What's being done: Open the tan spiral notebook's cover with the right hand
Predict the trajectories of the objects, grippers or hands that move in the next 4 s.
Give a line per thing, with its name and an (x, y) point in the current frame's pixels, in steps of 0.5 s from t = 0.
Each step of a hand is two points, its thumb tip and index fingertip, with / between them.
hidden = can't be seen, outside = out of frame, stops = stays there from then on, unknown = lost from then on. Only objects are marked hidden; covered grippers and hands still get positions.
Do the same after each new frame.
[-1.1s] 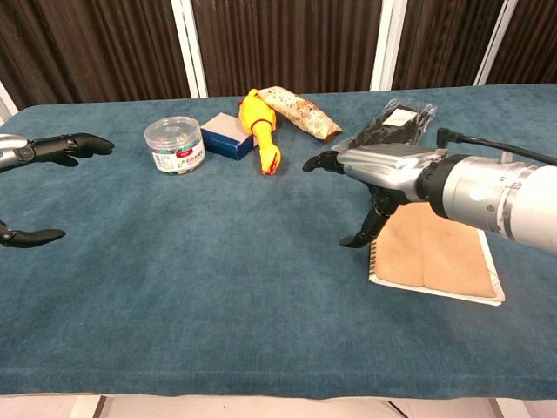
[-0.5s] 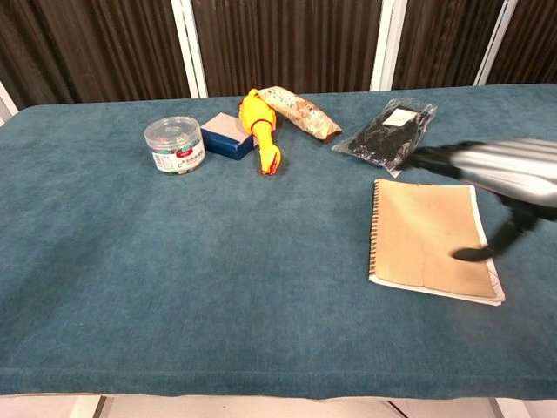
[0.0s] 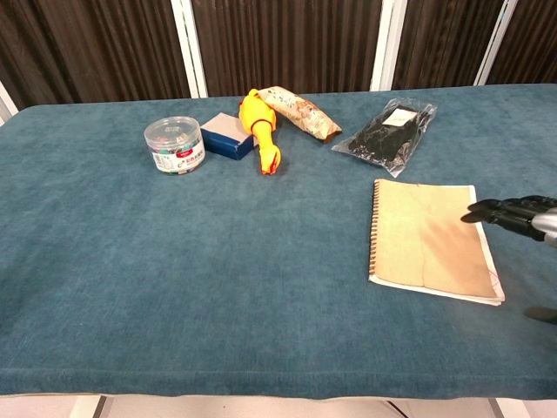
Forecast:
tan spiral notebook: (432, 240) (432, 240) (432, 240) (430, 238) (418, 226) (395, 212) (374, 208) (357, 210) (353, 211)
right robot hand: (526, 313)/(462, 219) (498, 304)/(448, 234) (492, 297)/(446, 230) (491, 288)/(448, 224) (466, 269)/(427, 207) (409, 238)/(374, 174) (349, 217)/(313, 145) (306, 213)/(265, 134) outside

